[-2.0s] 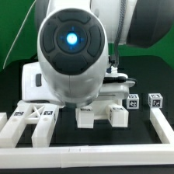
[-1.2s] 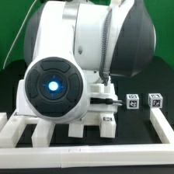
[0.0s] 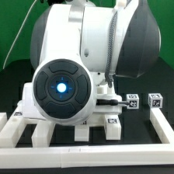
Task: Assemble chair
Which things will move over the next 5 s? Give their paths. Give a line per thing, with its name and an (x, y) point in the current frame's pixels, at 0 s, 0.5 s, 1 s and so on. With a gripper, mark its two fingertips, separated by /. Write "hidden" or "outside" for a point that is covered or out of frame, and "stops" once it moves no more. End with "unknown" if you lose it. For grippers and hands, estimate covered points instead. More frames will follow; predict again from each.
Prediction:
white chair seat with legs: (97, 112) (97, 112) (97, 112) (97, 112) (97, 112) (97, 112) (97, 112) (99, 113) (100, 113) stops
white chair backrest: (33, 121) (33, 121) (33, 121) (33, 121) (33, 121) (33, 121) (33, 121) (33, 121) (32, 121) (31, 121) (28, 106)
gripper: (65, 109)/(85, 109) (61, 109)/(89, 110) (60, 110)/(88, 110) (51, 106)/(83, 106) (25, 90)/(58, 88) (15, 97)/(47, 96) (21, 109)/(51, 108) (27, 123)/(56, 123) (31, 127)/(52, 127) (35, 127)/(48, 127) (33, 118)/(46, 117)

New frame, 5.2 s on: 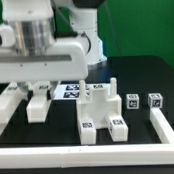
white chair seat with legs: (101, 114) (101, 114) (101, 114) (101, 114) (101, 114) (100, 114) (99, 114) (98, 115) stops
white chair backrest: (27, 96) (58, 60) (75, 61) (92, 61) (96, 68) (98, 72) (97, 72) (96, 73) (95, 73) (94, 71) (90, 71)
gripper: (32, 101)/(46, 100) (67, 59)/(81, 58) (79, 59)/(93, 58) (105, 60)/(118, 58) (108, 67)/(121, 66) (111, 72)/(124, 71) (109, 76)/(122, 75) (110, 77)/(123, 76) (107, 74)/(120, 73) (107, 73)/(120, 72) (101, 73)/(114, 72)

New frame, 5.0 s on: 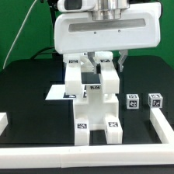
white chair seat with legs: (97, 115) (97, 115) (97, 115) (97, 115) (97, 115) (95, 116) (95, 116) (95, 116) (95, 116) (93, 116) (90, 118)
white chair backrest: (90, 71) (92, 73) (94, 73) (94, 73) (96, 73) (95, 74) (94, 72) (93, 73) (97, 72) (92, 73) (89, 75)
gripper: (101, 73)/(114, 72) (103, 75)/(116, 74) (105, 75)/(118, 73) (104, 74)/(118, 73) (107, 74)/(121, 73) (106, 76)/(120, 75) (103, 70)/(116, 69) (103, 74)/(116, 73) (107, 75)/(121, 74) (106, 75)/(120, 74) (99, 77)/(113, 76)

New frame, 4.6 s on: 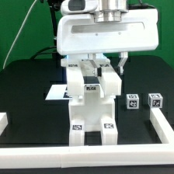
white chair seat with legs: (92, 116) (89, 118) (88, 119) (86, 119) stops
white chair backrest: (91, 74) (89, 76) (85, 76) (81, 76) (78, 76) (80, 76) (82, 76) (83, 76) (82, 75) (82, 73) (84, 76)
gripper: (103, 76)/(117, 75) (100, 78)/(114, 77) (98, 79)/(112, 78) (95, 78)/(109, 77) (86, 78)/(100, 77) (89, 78)/(104, 77) (92, 78)/(107, 77) (92, 78)/(107, 77) (94, 77)/(108, 76) (91, 75)/(106, 74) (94, 76)/(108, 76)

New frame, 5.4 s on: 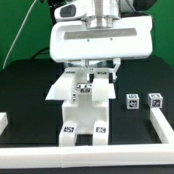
white chair seat with legs: (85, 119) (82, 121) (81, 121) (81, 114) (80, 108) (80, 108) (80, 109) (80, 109) (80, 115) (82, 120) (83, 122)
white chair backrest: (85, 81) (82, 83) (80, 85) (81, 86) (83, 87) (83, 87) (82, 88) (81, 91) (80, 94) (81, 98) (82, 100)
gripper: (94, 83)/(108, 82) (89, 85)/(103, 85) (88, 85)/(106, 85) (80, 85)/(113, 85) (81, 79)/(115, 78) (77, 56)/(111, 53) (65, 63)/(96, 61) (62, 71)/(93, 71) (60, 88)/(92, 89) (62, 99)/(96, 101) (64, 88)/(98, 88)

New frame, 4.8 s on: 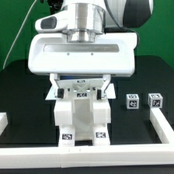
white cube nut with markers: (156, 101) (156, 101) (156, 101) (156, 101) (156, 101) (156, 101) (156, 101) (157, 101) (158, 101) (159, 102) (158, 92)
gripper: (62, 98)/(96, 99) (77, 72)/(112, 69) (107, 64)/(141, 60) (126, 67)/(157, 62) (143, 68)/(172, 64) (149, 83)/outside (146, 86)/(172, 87) (148, 94)/(172, 97) (149, 98)/outside (156, 99)/(167, 100) (156, 99)/(167, 100)

